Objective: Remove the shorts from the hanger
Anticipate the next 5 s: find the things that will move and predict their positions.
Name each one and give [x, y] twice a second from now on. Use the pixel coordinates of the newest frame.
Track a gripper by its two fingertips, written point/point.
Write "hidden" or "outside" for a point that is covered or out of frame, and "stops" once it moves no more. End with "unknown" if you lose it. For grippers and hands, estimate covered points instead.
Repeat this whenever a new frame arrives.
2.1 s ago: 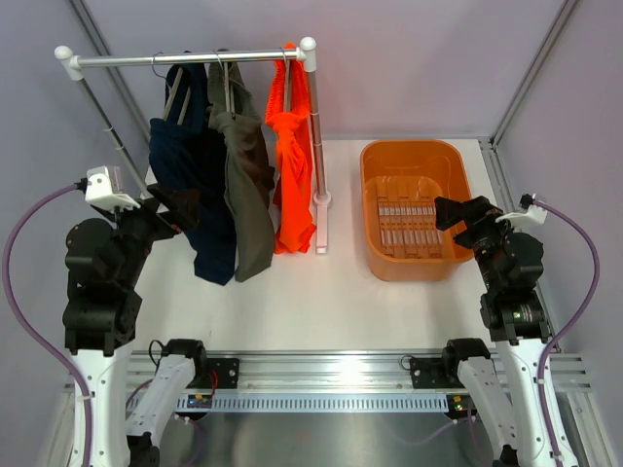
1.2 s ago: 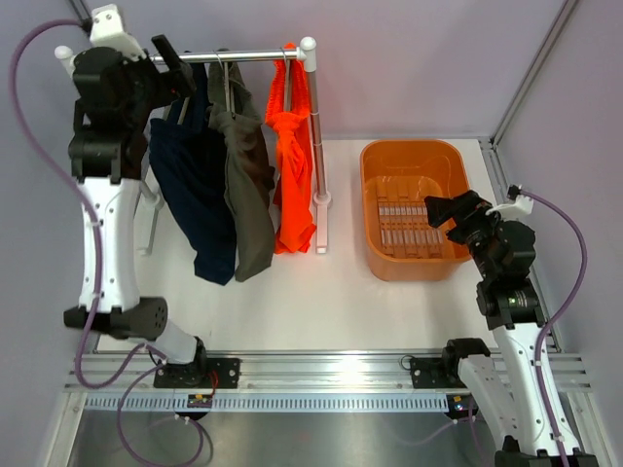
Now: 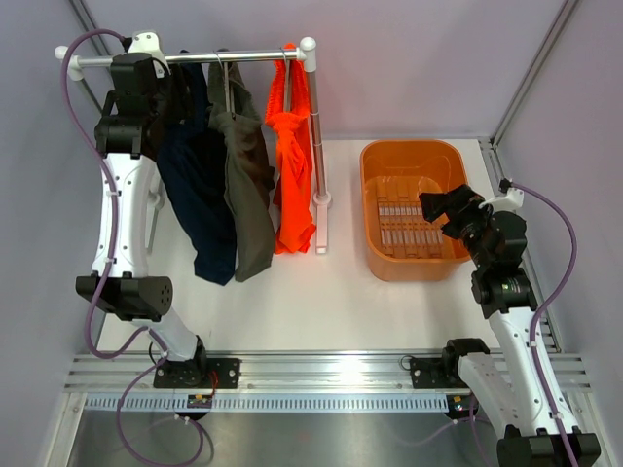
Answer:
navy blue shorts: [197, 175] [197, 174] [199, 169] [193, 163] [188, 169] [196, 197] [196, 211] [221, 205] [274, 270] [291, 280] [294, 270]
olive green shorts: [244, 172] [244, 172] [244, 172] [244, 173] [242, 174] [241, 175] [241, 175] [241, 173] [241, 159] stops
grey hanger: [177, 99] [178, 97] [178, 90] [161, 91] [158, 98] [168, 146] [169, 174] [214, 180] [282, 231] [311, 239] [315, 227]
robot's left gripper: [163, 104]/[186, 100] [164, 100]/[182, 96] [172, 106]/[178, 105] [166, 103]/[166, 103] [159, 112]/[160, 112] [175, 159]/[175, 159] [175, 183]/[175, 183] [209, 185]/[210, 186] [286, 233]/[287, 233] [318, 231]/[318, 231] [323, 225]/[323, 225]
robot's right gripper: [422, 195]/[447, 207] [421, 195]/[445, 208] [421, 196]/[445, 209] [419, 196]/[442, 208] [414, 198]/[438, 209] [401, 200]/[424, 209] [389, 199]/[412, 205] [383, 182]/[408, 181] [371, 192]/[397, 185] [351, 210]/[381, 206] [358, 208]/[386, 205]

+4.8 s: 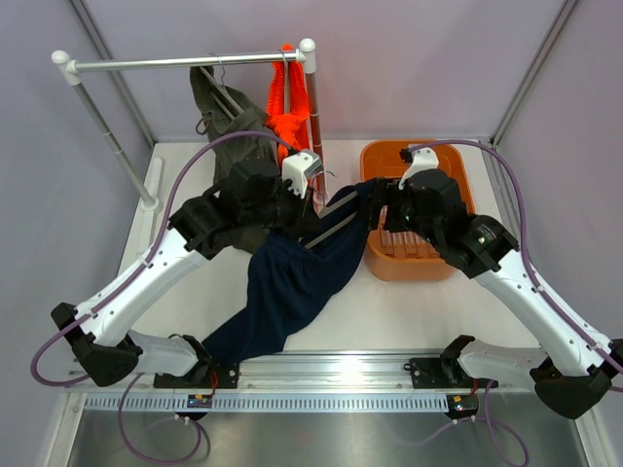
navy blue shorts: [294, 270] [294, 270] [303, 263] [308, 260] [331, 232] [412, 175] [502, 146] [420, 168] [407, 200] [407, 216] [408, 215]
olive green shorts: [241, 161] [241, 161] [244, 162] [247, 165] [250, 170] [251, 173] stops
grey hanger: [314, 228] [316, 227] [320, 209] [318, 180] [289, 106] [240, 78] [245, 77] [227, 85] [202, 100] [189, 127] [187, 164]
robot's left gripper: [322, 224]/[322, 225] [323, 224]/[323, 225] [318, 224]/[319, 225] [300, 202]/[301, 203] [290, 89]/[291, 90] [224, 58]/[225, 58] [254, 106]/[254, 106] [233, 113]/[234, 113] [220, 122]/[220, 122] [184, 147]/[184, 147] [193, 177]/[193, 177]
robot's right gripper: [361, 209]/[391, 207] [366, 206]/[373, 205] [414, 174]/[414, 174] [394, 187]/[394, 187] [343, 193]/[343, 193] [465, 43]/[465, 43] [538, 2]/[538, 2] [417, 75]/[417, 75] [386, 149]/[423, 153] [396, 156]/[434, 164] [396, 159]/[434, 167]

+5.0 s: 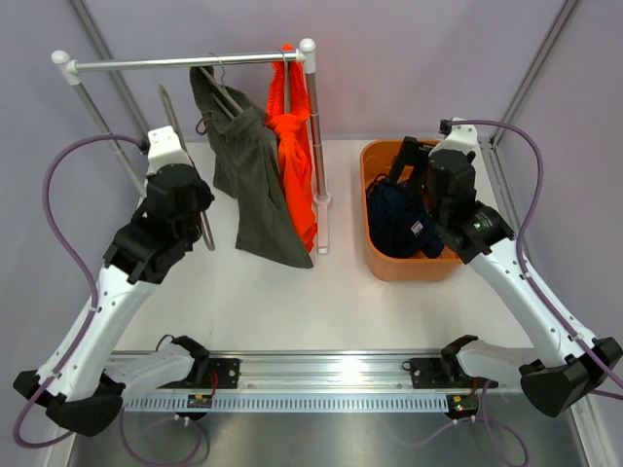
grey hanger: [187, 167] [168, 135] [164, 100] [169, 98] [171, 103] [166, 109] [171, 110] [163, 113] [164, 113] [172, 109] [170, 110]
robot's left gripper: [191, 176]/[192, 176] [171, 140]/[172, 140] [165, 104]/[166, 104] [170, 101]/[171, 101] [172, 106]/[174, 105] [160, 117]/[184, 108] [119, 113]/[150, 100] [148, 116]/[182, 109] [235, 112]/[264, 110] [228, 117]/[258, 111] [195, 124]/[227, 114]
robot's right gripper: [395, 159]/[433, 167] [389, 162]/[427, 168] [381, 161]/[417, 165] [375, 158]/[410, 162] [369, 161]/[403, 164] [367, 162]/[401, 166] [366, 165]/[400, 168] [367, 172]/[401, 175] [368, 177]/[402, 180] stops

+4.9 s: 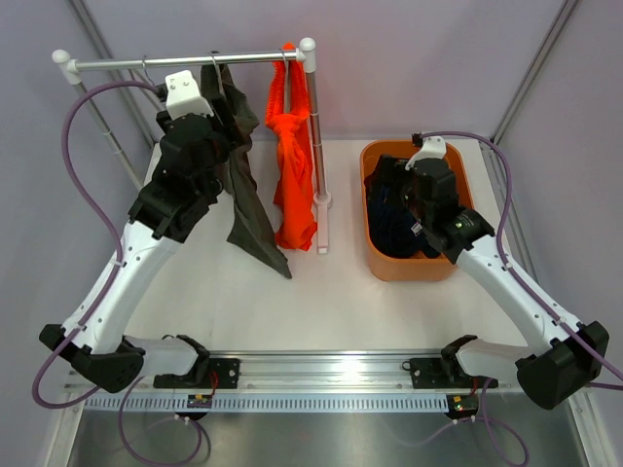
olive green shorts: [243, 175] [243, 177] [243, 178] [243, 178] [243, 178] [241, 173] [228, 170] [223, 194] [223, 236] [224, 266] [225, 284]
grey hanger: [224, 105] [224, 105] [224, 105] [224, 105] [224, 105] [224, 101] [216, 102] [215, 132] [222, 188] [224, 234] [226, 264]
robot's left gripper: [197, 124]/[227, 115] [198, 83]/[230, 75] [218, 104]/[245, 101] [207, 95]/[232, 90] [217, 93]/[230, 91] [224, 92]/[224, 92] [203, 83]/[203, 83] [218, 129]/[218, 129] [217, 179]/[217, 179] [224, 234]/[225, 234] [226, 259]/[226, 259]
robot's right gripper: [367, 180]/[401, 183] [366, 183]/[400, 186] [366, 185]/[400, 187] [365, 188]/[399, 190] [365, 189]/[398, 191] [364, 189]/[398, 191] [364, 190]/[397, 192] [364, 189]/[397, 191] [350, 185]/[383, 183] [295, 206]/[327, 193] [251, 238]/[283, 219]

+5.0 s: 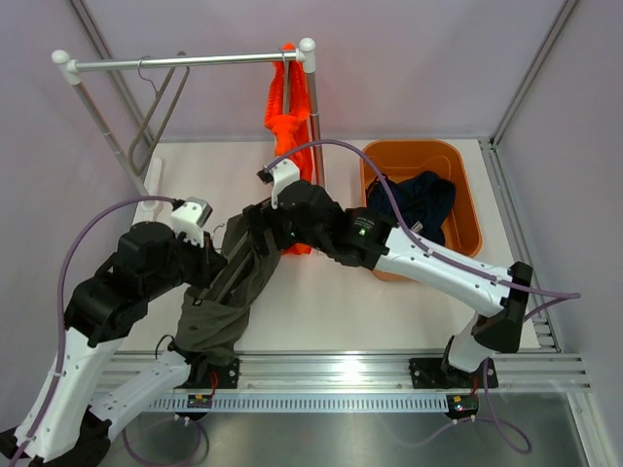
olive green shorts: [225, 285] [224, 288] [223, 291] [217, 294] [225, 290] [245, 254] [379, 219] [444, 167] [418, 156] [406, 176] [407, 190]
grey hanger: [226, 267] [223, 271] [221, 276] [213, 269] [205, 230] [185, 115] [194, 152] [228, 233] [239, 260] stops
robot's left gripper: [226, 260]/[226, 261] [222, 268]/[223, 268] [219, 272]/[219, 272] [205, 272]/[205, 272] [190, 245]/[190, 245] [177, 122]/[177, 122] [162, 88]/[162, 88] [188, 97]/[188, 97] [213, 125]/[213, 125] [218, 146]/[218, 146] [217, 194]/[217, 194]
robot's right gripper: [249, 237]/[281, 218] [248, 230]/[276, 216] [256, 218]/[259, 216] [273, 214]/[273, 214] [283, 224]/[283, 224] [308, 220]/[308, 220] [478, 95]/[478, 95] [572, 13]/[572, 13] outside [454, 89]/[456, 90] [427, 137]/[465, 149]

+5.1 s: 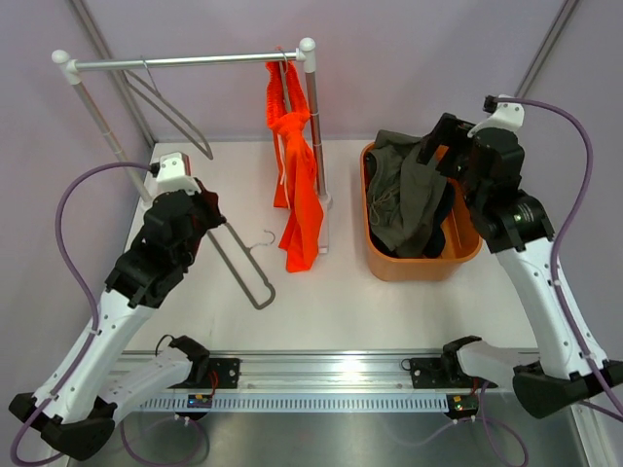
bright orange shorts: [296, 165] [296, 165] [296, 165] [296, 165] [296, 165] [296, 165] [296, 165] [293, 160] [288, 154] stops
robot's left gripper: [216, 195]/[216, 194] [209, 200]/[212, 199] [206, 200]/[209, 199] [203, 201]/[207, 200] [204, 203]/[208, 202] [204, 215]/[208, 214] [218, 235]/[229, 233] [230, 246]/[246, 242] [238, 259]/[257, 255] [249, 258]/[253, 257] [247, 259]/[248, 259]
robot's right gripper: [423, 139]/[461, 150] [282, 260]/[301, 252] [245, 282]/[260, 275] [259, 278]/[273, 272] [260, 280]/[268, 276] [266, 276]/[266, 276] [262, 249]/[262, 249] [279, 250]/[283, 248] [273, 235]/[283, 233] [288, 244]/[297, 243] [291, 238]/[299, 237]

